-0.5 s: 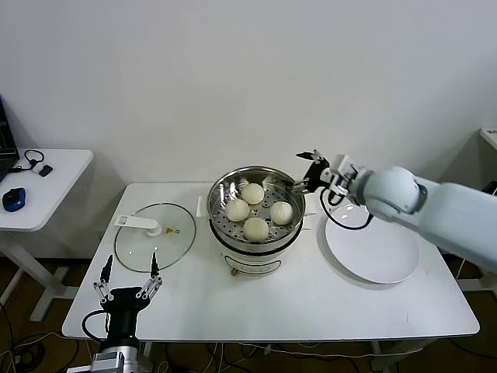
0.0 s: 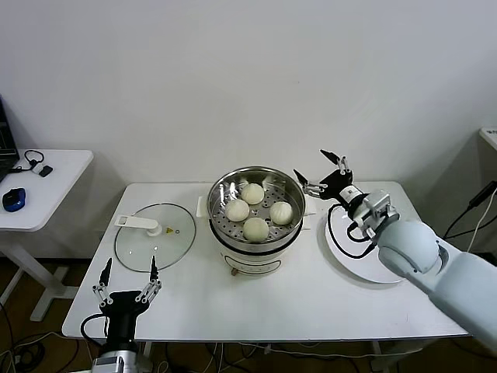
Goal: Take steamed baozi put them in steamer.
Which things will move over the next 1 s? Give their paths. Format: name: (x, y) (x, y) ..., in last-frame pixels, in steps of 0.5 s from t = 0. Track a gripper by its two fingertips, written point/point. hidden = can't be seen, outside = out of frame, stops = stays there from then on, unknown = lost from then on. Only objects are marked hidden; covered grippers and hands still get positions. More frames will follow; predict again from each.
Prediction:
robot's right gripper: (321, 152)/(294, 172) (356, 177)/(323, 187) (374, 221)/(341, 222)

